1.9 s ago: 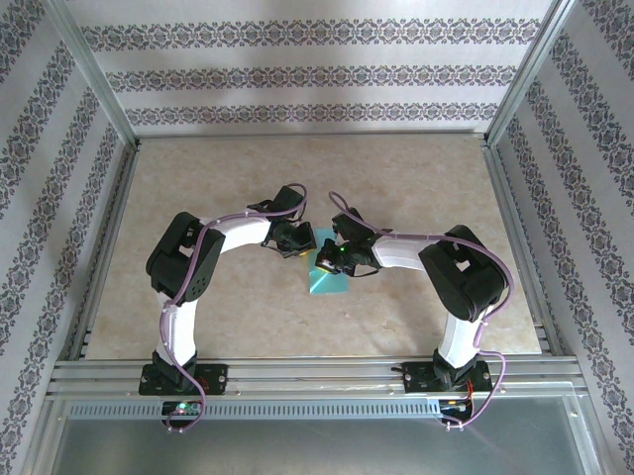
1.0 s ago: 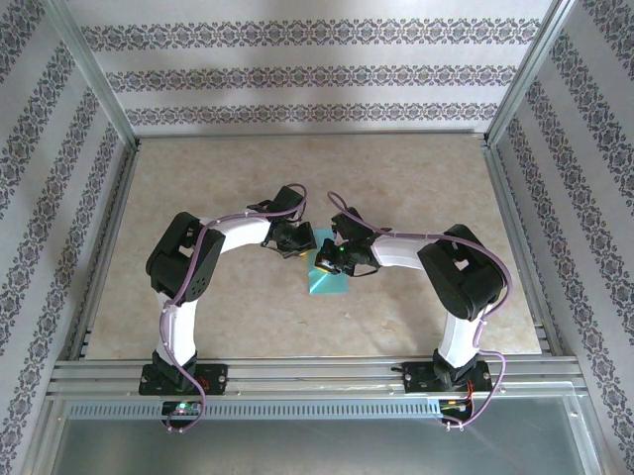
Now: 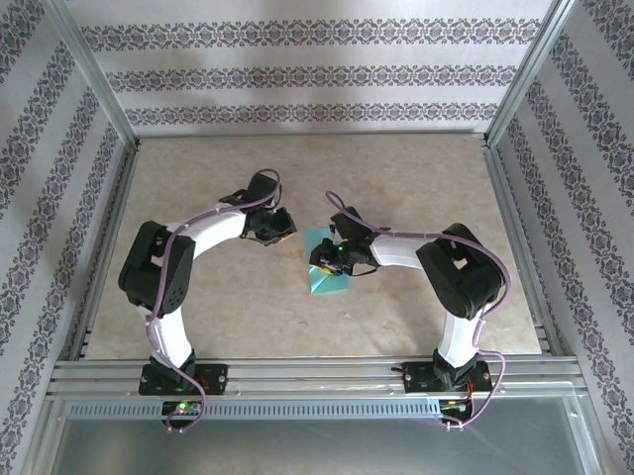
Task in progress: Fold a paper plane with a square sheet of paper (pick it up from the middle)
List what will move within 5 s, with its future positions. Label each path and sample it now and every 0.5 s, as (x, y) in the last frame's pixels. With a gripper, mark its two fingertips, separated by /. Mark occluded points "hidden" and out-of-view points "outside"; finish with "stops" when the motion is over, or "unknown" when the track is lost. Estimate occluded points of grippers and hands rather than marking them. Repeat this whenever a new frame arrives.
robot's left gripper: (290, 235)/(293, 233) (284, 249)/(288, 247) (308, 263)/(310, 262) (311, 261)/(311, 261) (310, 263)/(311, 263) (311, 263)/(312, 263) (313, 260)/(314, 260) (321, 277)/(323, 276) (319, 284)/(321, 283) stops
robot's right gripper: (312, 264)/(319, 268) (310, 263)/(319, 268) (317, 267)/(318, 268) (317, 267)/(318, 268) (318, 262)/(319, 262) (327, 263)/(328, 263) stops

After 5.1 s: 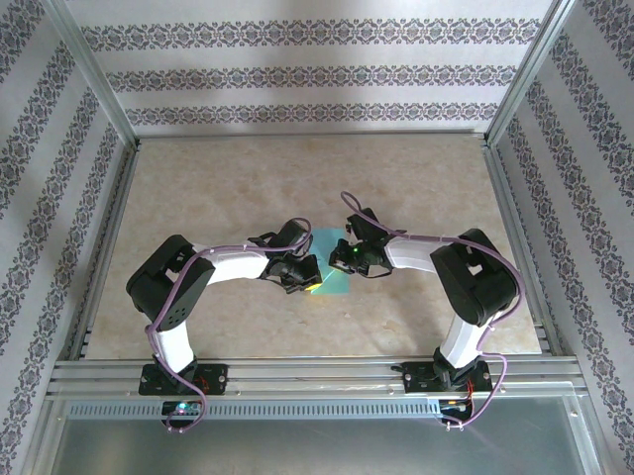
robot's right gripper: (332, 264)/(333, 265) (325, 268)/(325, 268) (327, 274)/(327, 274) (349, 254)/(350, 255) (328, 263)/(328, 263) (329, 269)/(330, 269) (329, 268)/(330, 268) (328, 269)/(328, 269) (327, 268)/(327, 268) (326, 266)/(327, 267) (318, 270)/(319, 270)

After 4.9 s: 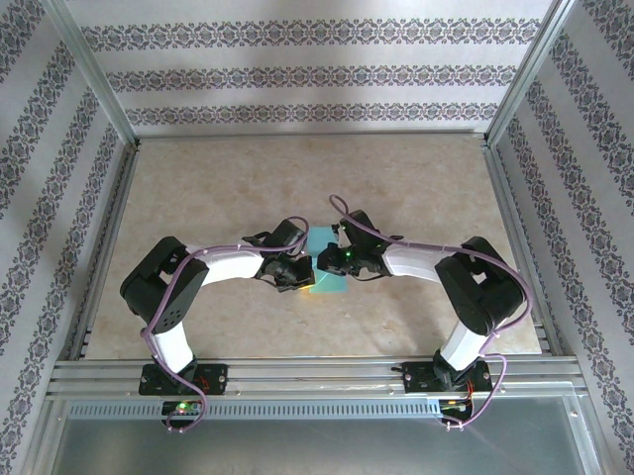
turquoise folded paper: (326, 260) (325, 260) (325, 259) (326, 259) (327, 259) (327, 259) (327, 259) (328, 259) (329, 258) (326, 238) (324, 218)
robot's left gripper: (312, 284)/(312, 284) (311, 285)/(311, 285) (311, 285)/(311, 285) (312, 282)/(313, 281) (314, 258)/(316, 258) (311, 262)/(311, 262) (312, 262)/(312, 262) (312, 262)/(313, 262) (313, 262)/(313, 262) (301, 250)/(307, 247) (304, 234)/(314, 219)
robot's right gripper: (319, 266)/(320, 266) (320, 274)/(321, 275) (336, 262)/(336, 262) (354, 244)/(359, 246) (346, 255)/(356, 262) (335, 261)/(346, 268) (331, 262)/(340, 268) (328, 261)/(335, 266) (326, 261)/(330, 265) (328, 259)/(328, 259) (330, 220)/(330, 220)

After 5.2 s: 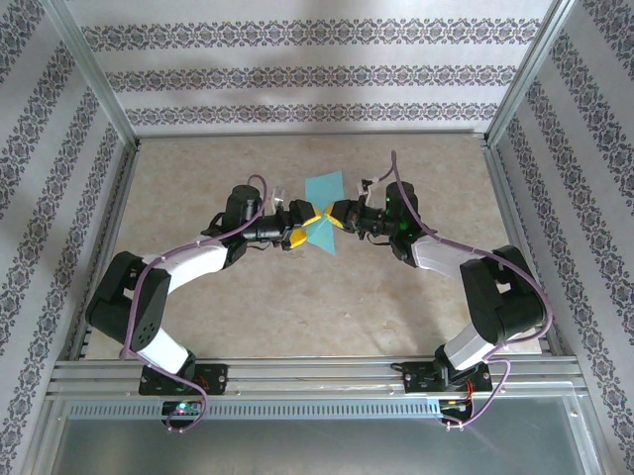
turquoise folded paper: (323, 210) (322, 211) (304, 213) (281, 214) (278, 226) (287, 240) (287, 240) (288, 242) (322, 248) stops
robot's left gripper: (309, 233)/(320, 216) (314, 228)/(320, 220) (317, 224)/(317, 224) (288, 218)/(288, 218) (275, 232)/(275, 232) (292, 243)/(308, 246) (228, 236)/(257, 226) (221, 238)/(253, 224) (239, 239)/(268, 225) (267, 256)/(290, 239) (289, 272)/(305, 260)
robot's right gripper: (325, 212)/(325, 212) (323, 212)/(323, 212) (329, 217)/(332, 225) (358, 216)/(374, 228) (371, 222)/(394, 233) (376, 237)/(396, 250) (294, 250)/(311, 254) (280, 260)/(295, 262) (317, 266)/(334, 267) (318, 251)/(335, 255) (321, 257)/(336, 262)

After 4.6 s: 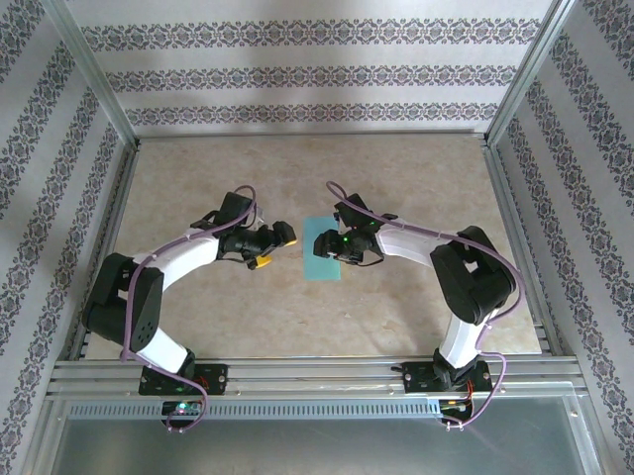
robot's left gripper: (272, 258)/(294, 242) (291, 273)/(304, 263) (297, 278)/(307, 270) (300, 276)/(307, 271) (304, 271)/(311, 266) (308, 266)/(316, 261) (306, 262)/(314, 257) (310, 260)/(312, 259) (311, 257)/(311, 257) (313, 254)/(313, 253) (313, 254)/(314, 252)
robot's right gripper: (319, 252)/(335, 257) (321, 257)/(336, 262) (323, 256)/(337, 262) (323, 257)/(337, 263) (323, 257)/(337, 263) (323, 257)/(337, 263) (323, 257)/(337, 263) (323, 255)/(336, 261) (328, 248)/(347, 245) (316, 271)/(329, 257) (316, 266)/(325, 254)

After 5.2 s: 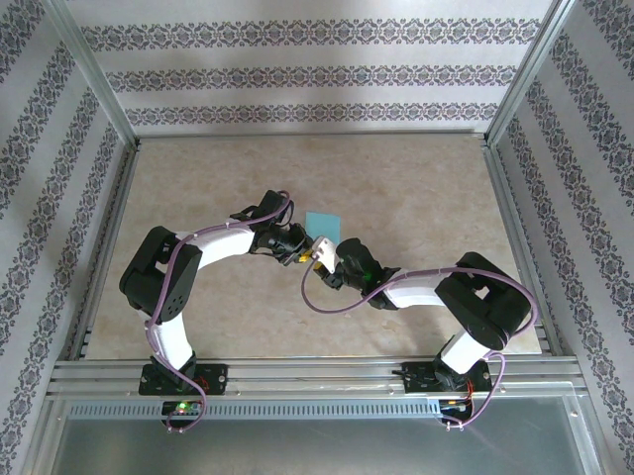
turquoise folded paper: (322, 246) (316, 255) (312, 261) stops
robot's left gripper: (312, 254)/(315, 252) (296, 241)/(303, 234) (303, 248)/(308, 245) (302, 253)/(306, 252) stops
robot's right gripper: (317, 264)/(323, 256) (315, 274)/(317, 272) (311, 285)/(311, 284) (311, 284)/(312, 284) (315, 280)/(316, 279) (316, 276)/(317, 275) stops

